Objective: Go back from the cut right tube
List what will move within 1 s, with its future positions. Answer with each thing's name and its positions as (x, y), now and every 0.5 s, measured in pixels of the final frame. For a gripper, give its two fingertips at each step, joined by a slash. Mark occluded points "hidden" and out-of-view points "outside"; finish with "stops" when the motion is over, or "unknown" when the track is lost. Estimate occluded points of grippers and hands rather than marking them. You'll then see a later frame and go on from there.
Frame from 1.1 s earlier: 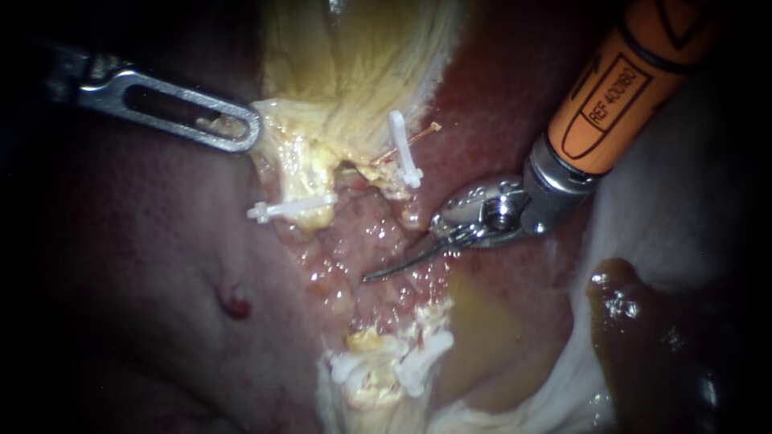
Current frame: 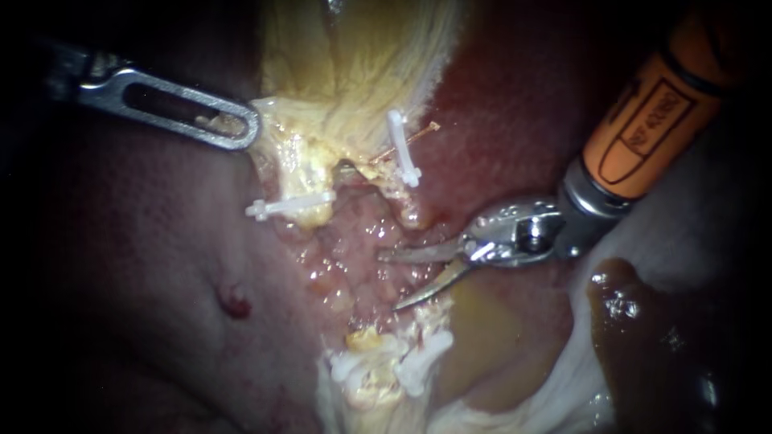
yellow gallbladder with clipped tubes: (349, 92) (349, 92) (362, 99)
left gripper: (258, 130)/(255, 125) (257, 129)/(255, 125) (293, 149)/(290, 143)
right gripper: (378, 256)/(393, 309) (444, 230)/(453, 295) (486, 215)/(494, 284)

